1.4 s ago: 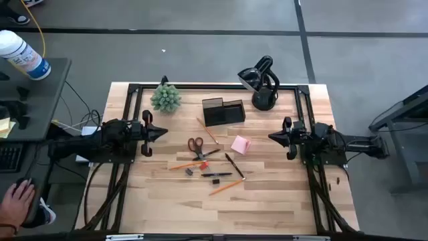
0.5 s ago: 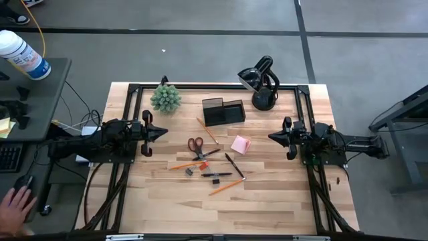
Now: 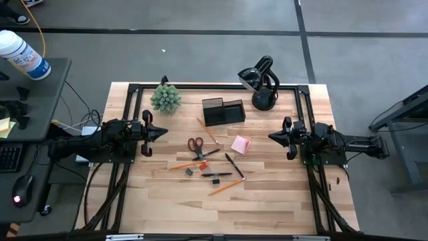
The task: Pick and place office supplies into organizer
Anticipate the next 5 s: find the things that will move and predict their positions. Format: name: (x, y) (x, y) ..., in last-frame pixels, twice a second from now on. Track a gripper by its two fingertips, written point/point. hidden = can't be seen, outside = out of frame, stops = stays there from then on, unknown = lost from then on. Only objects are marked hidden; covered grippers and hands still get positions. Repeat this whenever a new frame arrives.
robot's left gripper: (168, 131)/(168, 131) (168, 131)/(168, 131) (168, 131)/(168, 131) (168, 131)/(168, 131) (168, 131)/(168, 131) (168, 131)/(168, 131) (168, 130)/(168, 130) (166, 121)/(166, 121) (161, 116)/(161, 116) (165, 107)/(165, 107) (171, 103)/(171, 103)
robot's right gripper: (268, 136)/(268, 136) (268, 136)/(268, 136) (268, 136)/(268, 136) (268, 136)/(268, 136) (268, 136)/(268, 136) (268, 136)/(268, 136) (269, 133)/(269, 133) (277, 115)/(277, 115) (280, 106)/(280, 106) (258, 104)/(258, 104) (248, 111)/(248, 111)

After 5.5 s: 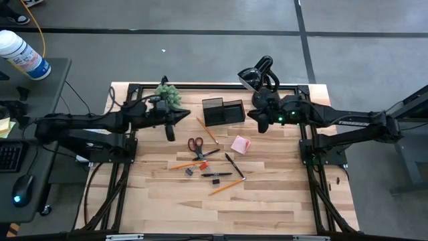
pink sticky note pad: (241, 145) (241, 145) (241, 145) (241, 145) (241, 145) (241, 145) (240, 144) (239, 143) (238, 143) hidden (235, 116)
robot's left gripper: (192, 112)/(192, 112) (199, 120)/(199, 120) (197, 137)/(197, 137) (194, 142)/(194, 142) (193, 143)/(193, 143) stops
robot's right gripper: (246, 115)/(247, 113) (245, 129)/(249, 127) (242, 140)/(248, 139) (247, 144)/(254, 144) (240, 142)/(248, 141) (245, 143)/(252, 143) (244, 144)/(251, 145) (246, 140)/(246, 140) (245, 137)/(245, 137) (245, 122)/(245, 122) (243, 113)/(243, 113)

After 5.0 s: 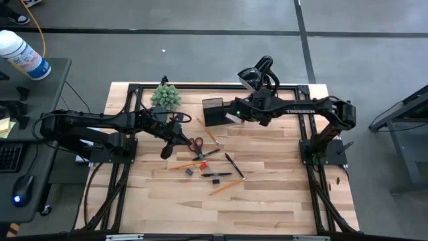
robot's right gripper: (243, 113)/(243, 113) (243, 107)/(243, 107) (241, 102)/(241, 102) (241, 106)/(241, 106) (239, 108)/(239, 108) (238, 109)/(240, 108) (237, 111)/(240, 109) (231, 130)/(234, 128) (233, 150)/(236, 148) (228, 153)/(230, 150) (223, 160)/(225, 157)

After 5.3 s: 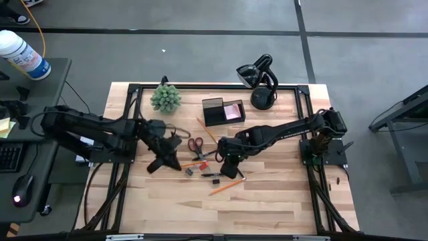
robot's left gripper: (180, 171)/(180, 171) (179, 179)/(179, 179) (186, 173)/(186, 174) (194, 170)/(194, 172) (199, 158)/(197, 166) (197, 161)/(196, 168) (200, 162)/(198, 168) stops
robot's right gripper: (226, 163)/(228, 159) (225, 159)/(227, 156) (231, 165)/(233, 162) (241, 155)/(243, 148) (242, 155)/(244, 148) (245, 161)/(247, 153) stops

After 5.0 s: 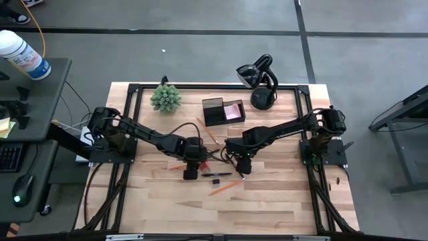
orange pencil: (188, 165) (188, 165) (188, 165) (188, 165) (188, 165) (188, 165) (188, 164) (188, 163) (188, 162) (194, 153) (208, 119)
robot's left gripper: (200, 160)/(199, 165) (200, 159)/(199, 164) (200, 159)/(199, 165) (199, 159)/(199, 165) (199, 159)/(199, 165) (199, 160)/(199, 166) (199, 161)/(199, 165) (199, 163)/(199, 164) (196, 165)/(196, 165) (204, 159)/(204, 159) (224, 122)/(224, 122)
robot's right gripper: (242, 161)/(243, 154) (242, 161)/(243, 154) (241, 161)/(243, 154) (241, 161)/(242, 154) (241, 161)/(242, 154) (241, 162)/(242, 155) (241, 162)/(242, 155) (241, 162)/(242, 155) (241, 159)/(243, 151) (247, 156)/(249, 148) (259, 142)/(263, 135)

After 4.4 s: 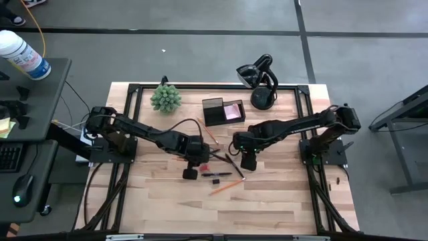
orange pencil: (191, 160) (205, 126) (220, 92) (223, 90) (217, 94) (215, 94) (216, 96) (218, 97) (219, 99) stops
robot's left gripper: (202, 162)/(202, 162) (221, 131)/(221, 131) (230, 87)/(230, 87) (229, 86)/(229, 86) (221, 89)/(221, 89) (219, 89)/(219, 89) (219, 91)/(219, 91) (222, 95)/(222, 95) (221, 97)/(223, 100) (228, 103)/(228, 106) (220, 154)/(220, 156)
robot's right gripper: (244, 157)/(246, 149) (259, 145)/(262, 138) (258, 143)/(263, 136) (257, 145)/(262, 138) (256, 146)/(260, 139) (255, 146)/(259, 139) stops

